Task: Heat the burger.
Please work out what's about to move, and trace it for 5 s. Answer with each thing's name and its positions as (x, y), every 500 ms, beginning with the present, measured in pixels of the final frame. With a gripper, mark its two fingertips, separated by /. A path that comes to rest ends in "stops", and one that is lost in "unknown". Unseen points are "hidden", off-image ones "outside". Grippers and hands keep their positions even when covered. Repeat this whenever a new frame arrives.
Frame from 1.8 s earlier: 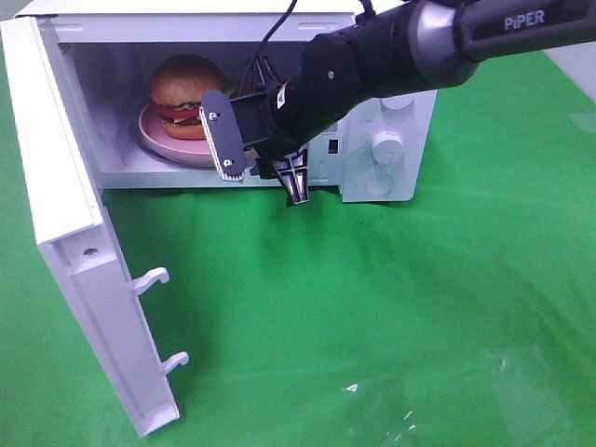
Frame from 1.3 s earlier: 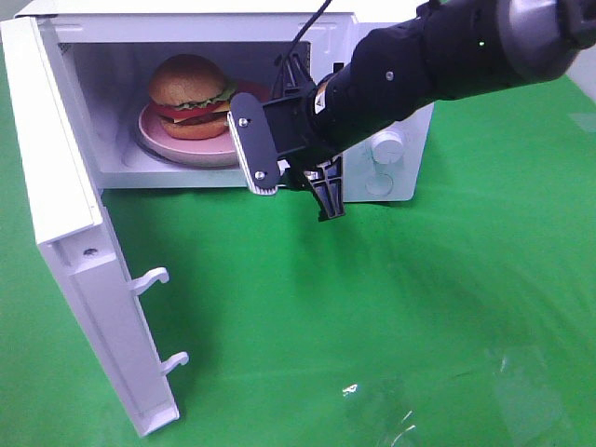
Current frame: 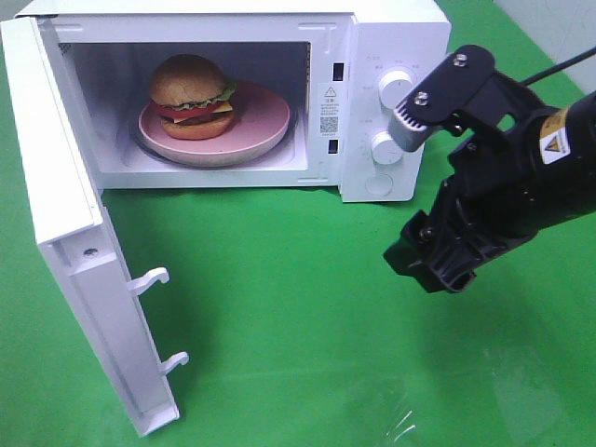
right gripper: (426, 287)/(388, 258) (518, 330)/(503, 310) (585, 321)/(569, 294) outside outside outside outside outside outside outside outside

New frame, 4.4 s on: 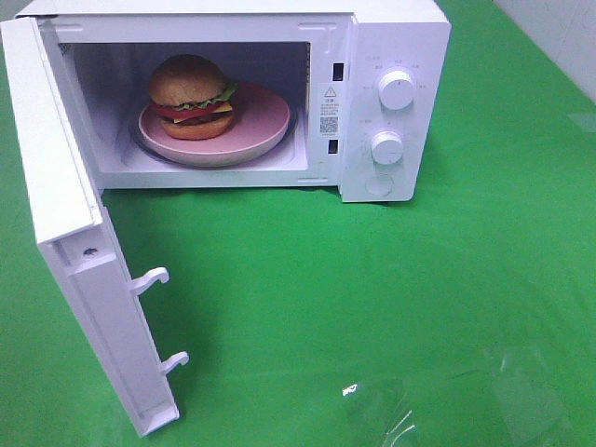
white microwave door: (82, 214) (82, 214) (82, 214) (82, 214) (82, 214) (93, 210) (108, 204) (129, 193) (171, 163) (191, 131) (193, 116)
left gripper: outside outside outside outside outside outside outside (90, 170)/(94, 178) (157, 133)/(162, 140) (236, 114)/(241, 120) (281, 88)/(285, 94)

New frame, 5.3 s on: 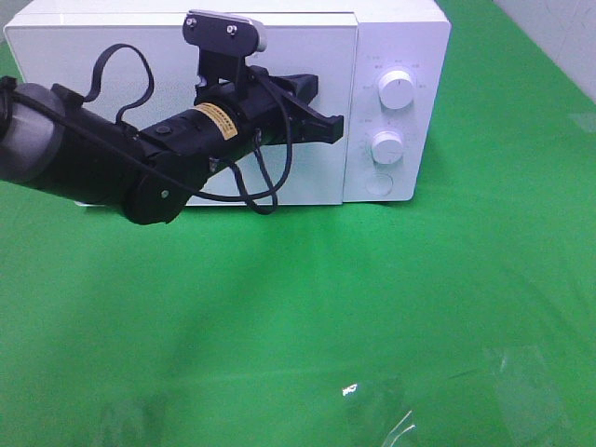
left gripper: (312, 81)/(317, 87) (317, 92)/(322, 97) (333, 137)/(337, 142) (310, 242)/(316, 250) outside outside outside outside outside outside outside

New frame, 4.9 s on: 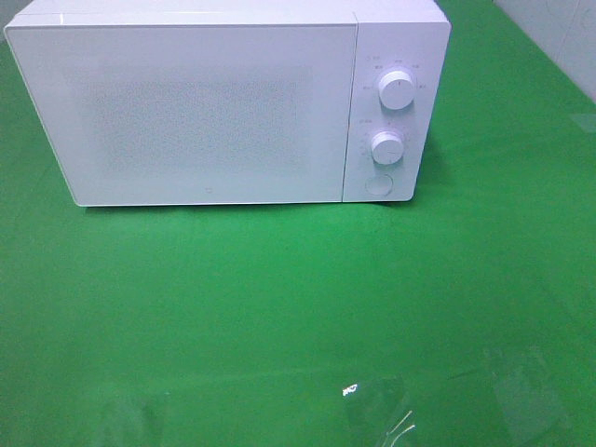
right gripper: outside outside outside outside outside outside outside outside (540, 141)/(581, 136) (481, 160)/(545, 155) (421, 171)/(499, 167)

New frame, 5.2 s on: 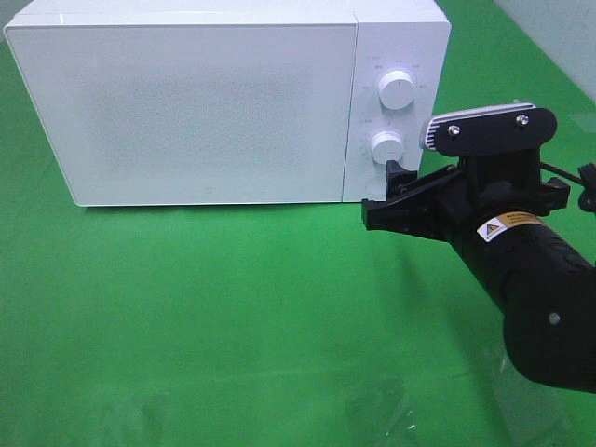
right gripper: (391, 170)/(471, 168) (376, 166)/(452, 164) (357, 158)/(427, 156) (355, 149)/(421, 147) (354, 146)/(419, 144) (358, 144)/(415, 146) (364, 143)/(409, 148) (371, 142)/(403, 151) (376, 139)/(397, 155) (381, 136)/(392, 160) (385, 134)/(387, 164)

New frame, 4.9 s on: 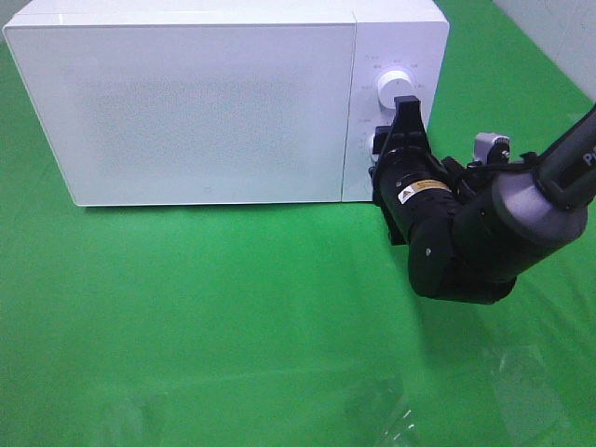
right gripper: (385, 134)/(387, 164) (385, 134)/(387, 164) (374, 128)/(377, 175) (357, 120)/(363, 190) (335, 138)/(360, 192) (315, 169)/(342, 195) (365, 208)/(393, 213) (457, 235)/(472, 252) (555, 269)/(573, 297) outside outside

